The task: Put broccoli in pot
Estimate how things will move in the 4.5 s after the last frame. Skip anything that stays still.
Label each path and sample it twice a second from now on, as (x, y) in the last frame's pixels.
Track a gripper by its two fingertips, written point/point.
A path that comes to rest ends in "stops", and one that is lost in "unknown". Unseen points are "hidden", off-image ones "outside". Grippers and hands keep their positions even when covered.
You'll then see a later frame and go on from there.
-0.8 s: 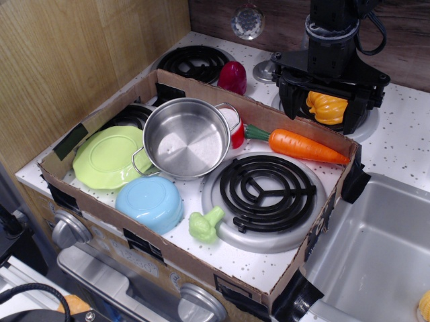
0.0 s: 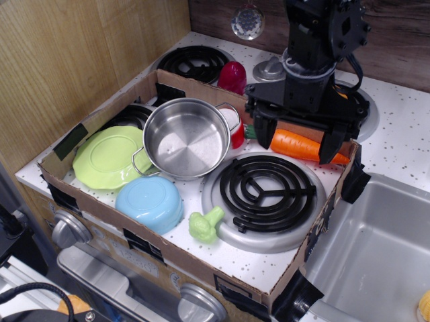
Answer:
green toy broccoli: (205, 225) (205, 225) (205, 225) (205, 225) (205, 225) (205, 225) (201, 213) (188, 184) (176, 120) (197, 136)
black robot gripper: (265, 148)/(324, 164) (215, 167)/(279, 183) (176, 184)/(235, 203) (156, 198)/(207, 219) (165, 213)/(214, 233) (177, 225)/(219, 241) (180, 218)/(212, 230) (170, 186)/(199, 197) (163, 124)/(186, 132) (159, 106)/(191, 117)

